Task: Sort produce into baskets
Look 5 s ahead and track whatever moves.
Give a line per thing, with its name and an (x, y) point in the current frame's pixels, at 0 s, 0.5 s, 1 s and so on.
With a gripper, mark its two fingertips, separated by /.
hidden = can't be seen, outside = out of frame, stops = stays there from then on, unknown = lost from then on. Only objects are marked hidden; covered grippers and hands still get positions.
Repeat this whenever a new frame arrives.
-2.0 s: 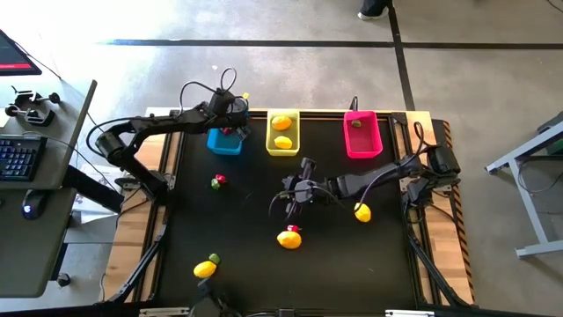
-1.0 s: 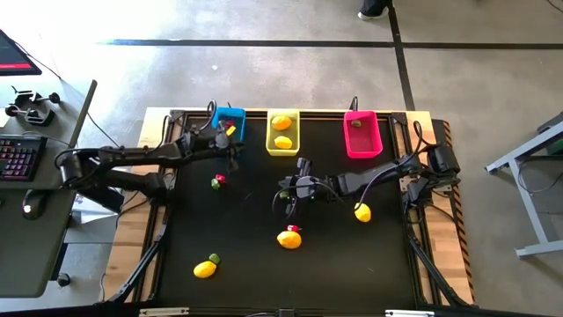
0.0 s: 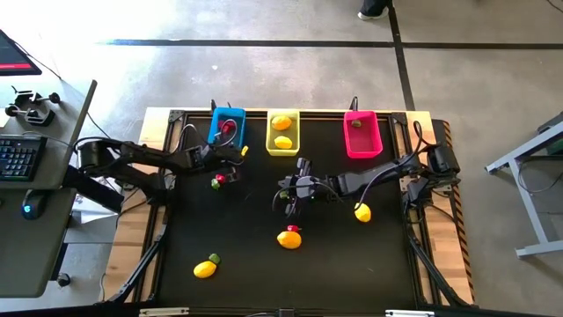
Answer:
green pepper: (284, 195) (284, 195) (284, 195) (284, 195) (284, 195) (281, 190) (278, 185) (278, 184) (279, 185) hidden hidden
left gripper: (245, 158)/(246, 161) (247, 155)/(248, 158) (250, 167)/(251, 170) (251, 177)/(251, 179) (251, 183)/(251, 185) stops
right gripper: (278, 182)/(280, 199) (278, 186)/(278, 195) (279, 190)/(278, 196) (280, 191)/(279, 197) (281, 190)/(281, 199) (282, 184)/(280, 196) (281, 180)/(278, 192) (281, 180)/(277, 190) (281, 181)/(277, 189) (304, 155)/(300, 162) (333, 122)/(329, 129)

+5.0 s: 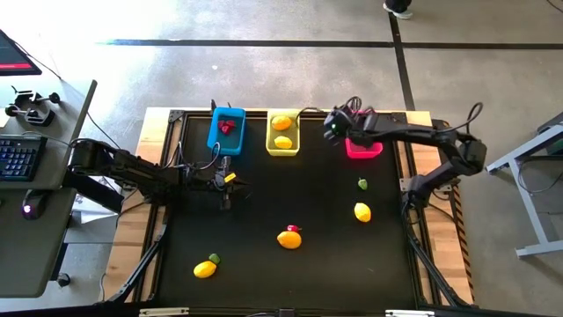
right gripper: (333, 122)/(329, 129) (356, 123)/(352, 129) (366, 124)/(361, 130) (369, 123)/(363, 130) (363, 119)/(355, 130) (358, 145)/(352, 158) (354, 190)/(351, 207) (354, 200)/(354, 218) (355, 202)/(358, 219) (355, 203)/(362, 221) (357, 205)/(363, 220)

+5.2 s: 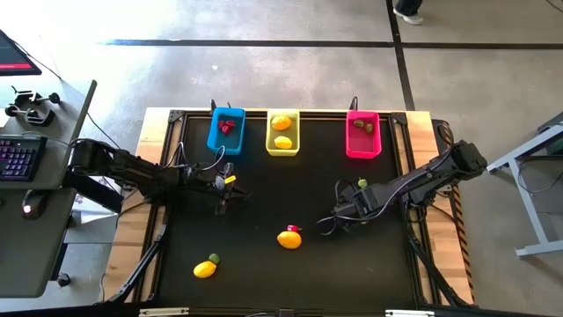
yellow lemon: hidden hidden (302, 159) hidden (286, 129) (287, 133) hidden hidden hidden (288, 134) (288, 134)
left gripper: (252, 192)/(251, 195) (252, 192)/(251, 195) (251, 192)/(250, 194) (251, 191)/(250, 194) (251, 191)/(250, 194) (251, 191)/(250, 194) (251, 191)/(250, 194) (248, 189)/(247, 193) (239, 183)/(237, 192) (230, 177)/(227, 191) (225, 173)/(221, 188)
right gripper: (357, 205)/(363, 219) (331, 183)/(329, 197) (305, 152)/(299, 165) (287, 120)/(284, 133) (287, 122)/(285, 135) (287, 120)/(284, 139) (284, 123)/(282, 142) (285, 130)/(283, 146) (292, 142)/(290, 152) (299, 153)/(298, 157) (300, 156)/(299, 158)

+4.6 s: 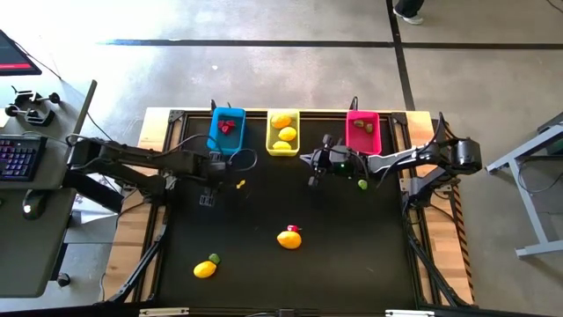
left gripper: (229, 176)/(225, 191) (224, 172)/(220, 187) (223, 175)/(221, 183) (225, 151)/(226, 158) (228, 127)/(232, 134) (227, 121)/(235, 131) (235, 122)/(242, 135) (235, 152)/(238, 165) (228, 199)/(224, 213) (221, 240)/(212, 254) (220, 252)/(210, 265)
right gripper: (300, 156)/(299, 158) (300, 156)/(299, 158) (300, 156)/(299, 158) (300, 156)/(299, 159) (301, 157)/(300, 159) (301, 157)/(300, 159) (301, 157)/(301, 159) (302, 157)/(301, 160) (302, 157)/(301, 160) (301, 159)/(300, 162) (298, 167)/(298, 170)

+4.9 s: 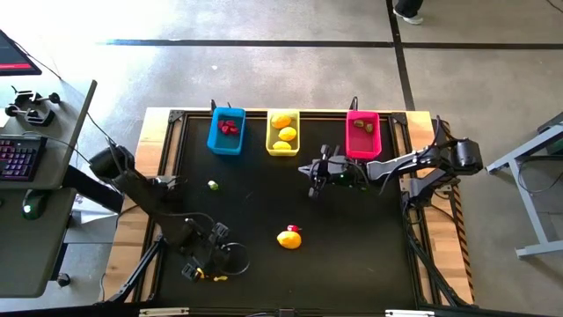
green pepper: hidden hidden hidden hidden hidden (270, 203) (273, 192) (273, 187) (274, 186) (274, 184) (275, 181)
left gripper: (221, 252)/(210, 265) (219, 254)/(211, 264) (219, 254)/(213, 261) (228, 247)/(223, 253) (254, 227)/(249, 233) (268, 204)/(265, 210) (273, 189)/(270, 195) (273, 183)/(270, 189) (273, 182)/(271, 188) (273, 181)/(271, 188) (272, 176)/(269, 186)
right gripper: (298, 167)/(298, 170) (298, 167)/(298, 170) (298, 167)/(298, 170) (298, 167)/(298, 170) (298, 167)/(298, 170) (298, 170)/(298, 173) (294, 171)/(293, 177) (287, 173)/(286, 184) (276, 178)/(274, 189) (274, 180)/(273, 187) (274, 178)/(274, 183)

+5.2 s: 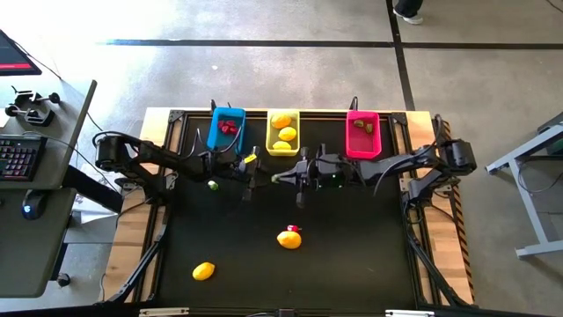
green pepper: (275, 179) (315, 137) hidden hidden hidden hidden hidden hidden (362, 129) stops
right gripper: (275, 176)/(275, 181) (317, 135)/(314, 140) (355, 120)/(351, 125) (364, 122)/(359, 128) (364, 124)/(357, 132) (353, 127)/(346, 138) (334, 147)/(328, 161) (319, 178)/(315, 194) (306, 205)/(304, 223) (299, 216)/(299, 234) (295, 220)/(296, 239)

